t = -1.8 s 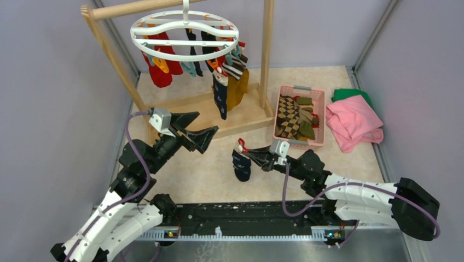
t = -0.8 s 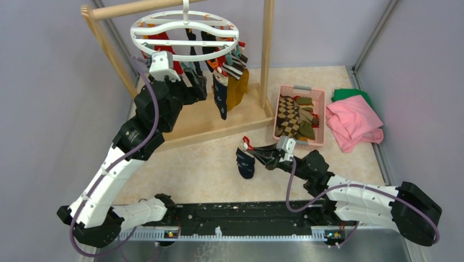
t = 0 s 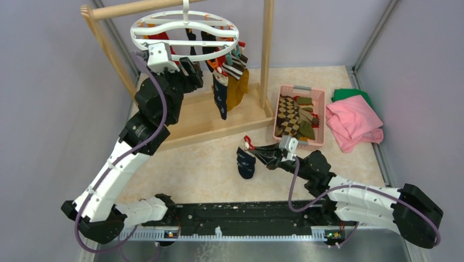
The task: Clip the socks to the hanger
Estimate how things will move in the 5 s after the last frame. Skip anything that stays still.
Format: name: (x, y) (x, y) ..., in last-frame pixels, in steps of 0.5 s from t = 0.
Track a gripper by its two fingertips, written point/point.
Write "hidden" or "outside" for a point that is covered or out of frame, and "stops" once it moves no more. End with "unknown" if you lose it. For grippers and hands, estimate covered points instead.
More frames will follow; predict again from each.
navy sock with red and white cuff: (246, 158) (247, 158) (247, 159) (237, 152) (214, 130) (205, 114) (204, 106) (205, 101) stops
navy sock with Santa face: (220, 93) (220, 93) (219, 93) (219, 93) (222, 90) (223, 88) (223, 88) (223, 89) (224, 90) (225, 90) (229, 87)
robot's left gripper: (177, 67)/(197, 63) (176, 63)/(195, 59) (184, 61)/(192, 60) (186, 61)/(193, 60) (192, 62)/(198, 61) (193, 62)/(199, 61) (194, 62)/(200, 61) (196, 62)/(202, 61) (196, 62)/(202, 61) (197, 62)/(203, 61) (193, 64)/(209, 62)
robot's right gripper: (248, 147)/(249, 147) (249, 148)/(249, 147) (249, 148)/(249, 147) (241, 144)/(241, 144) (212, 116)/(212, 115) (203, 100)/(203, 100) (204, 91)/(204, 91) (204, 87)/(204, 86) (204, 83)/(204, 83) (204, 79)/(204, 78) (203, 79)/(204, 78)

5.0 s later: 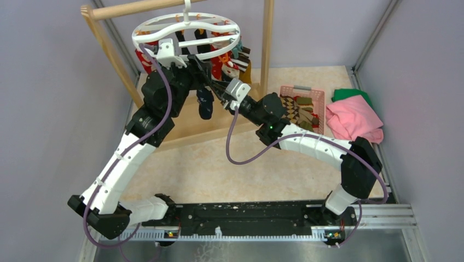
navy sock with red and white cuff: (205, 98) (214, 95) (215, 95) (219, 97) (213, 95) (218, 98) (226, 93) (226, 93) (221, 95) (218, 96) (215, 95)
navy sock with Santa face: (229, 87) (231, 85) (232, 84) (231, 85) (232, 83) (250, 71) (252, 69) (245, 72) (233, 78) (234, 85) (239, 89)
robot's left gripper: (193, 64)/(210, 62) (185, 84)/(208, 88) (200, 124)/(217, 138) (200, 139)/(216, 146) (197, 137)/(213, 142) (196, 137)/(213, 142) (196, 136)/(213, 142) (198, 137)/(214, 143) (206, 132)/(221, 141) (196, 126)/(209, 129) (183, 125)/(200, 129)
robot's right gripper: (203, 79)/(204, 78) (205, 103)/(215, 88) (231, 117)/(242, 100) (238, 103)/(251, 90) (228, 88)/(234, 83) (253, 70)/(256, 69) (258, 69)/(261, 67) (259, 74)/(264, 71) (262, 98)/(277, 89) (282, 100)/(299, 97) (287, 108)/(295, 111)

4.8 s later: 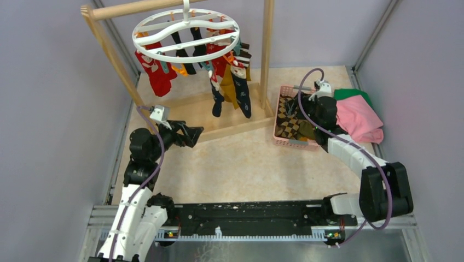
navy sock with Santa face: (241, 89) (236, 90) (232, 90) stops
robot's left gripper: (185, 122)/(202, 127) (181, 125)/(200, 130) (181, 125)/(199, 130) (181, 125)/(199, 130) (184, 126)/(201, 131) (195, 129)/(208, 134) (207, 134)/(214, 139) stops
robot's right gripper: (285, 103)/(298, 105) (289, 113)/(296, 115) (288, 112)/(294, 114) (292, 113)/(293, 113) (298, 107)/(298, 107) (302, 102)/(303, 102) (293, 108)/(297, 108) (293, 108)/(302, 108) (288, 111)/(294, 111) (289, 113)/(293, 113) (293, 108)/(293, 108)

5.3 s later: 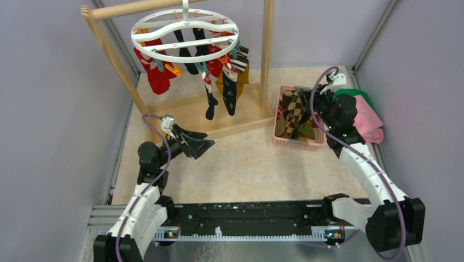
brown argyle sock: (292, 108) (284, 113) (263, 129) (252, 132) (248, 133) (246, 133) (235, 140) (223, 148) (227, 151) stops
robot's left gripper: (206, 134)/(213, 140) (212, 138)/(214, 145) (226, 143)/(227, 154) (234, 146)/(238, 153) (243, 144)/(248, 148) (247, 138)/(247, 138) (224, 136)/(224, 136) (223, 143)/(223, 143) (226, 148)/(226, 148) stops
robot's right gripper: (299, 91)/(300, 91) (288, 100)/(288, 99) (261, 120)/(262, 119) (250, 122)/(250, 122) (245, 123)/(246, 123) (245, 123)/(246, 123) (243, 135)/(249, 124) (237, 166)/(239, 145) (245, 147)/(253, 128) (232, 160)/(237, 142) (222, 148)/(223, 144)

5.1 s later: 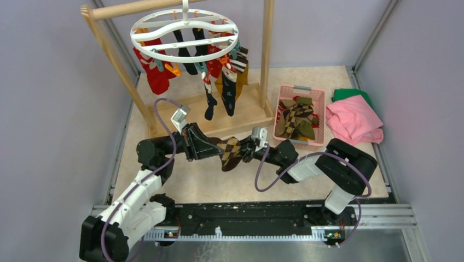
brown argyle sock: (228, 153) (229, 154) (233, 158) (236, 161) (241, 161) (240, 160) (237, 161) (236, 163) (235, 162) (234, 162) (233, 158)
robot's left gripper: (224, 150)/(224, 150) (224, 154)/(222, 161) (219, 142)/(223, 156) (227, 140)/(226, 141) (228, 138)/(226, 139) (230, 139)/(230, 139) (223, 147)/(223, 147) (224, 148)/(224, 148) (223, 148)/(223, 148) (223, 147)/(223, 147) (204, 124)/(218, 137)
robot's right gripper: (223, 146)/(223, 145) (237, 131)/(237, 130) (245, 130)/(245, 129) (241, 139)/(241, 139) (239, 142)/(240, 141) (237, 145)/(237, 145) (243, 146)/(247, 133) (242, 152)/(245, 135) (235, 158)/(237, 142) (233, 150)/(233, 149) (233, 143)/(234, 143)

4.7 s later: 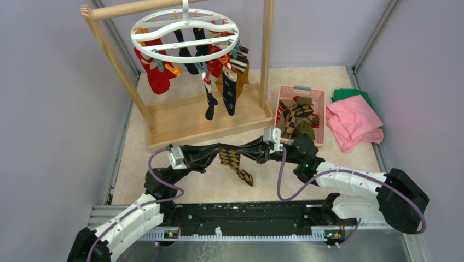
brown argyle sock: (234, 161) (233, 156) stops
robot's left gripper: (221, 144)/(222, 146) (191, 112)/(208, 123) (181, 94)/(201, 97) (170, 87)/(191, 85) (161, 84)/(182, 81) (170, 77)/(188, 74) (164, 68)/(181, 63) (166, 68)/(181, 64) (164, 65)/(177, 61) (166, 62)/(175, 60) (171, 64)/(176, 63)
robot's right gripper: (233, 149)/(233, 148) (233, 141)/(233, 140) (233, 140)/(233, 139) (235, 137)/(235, 137) stops

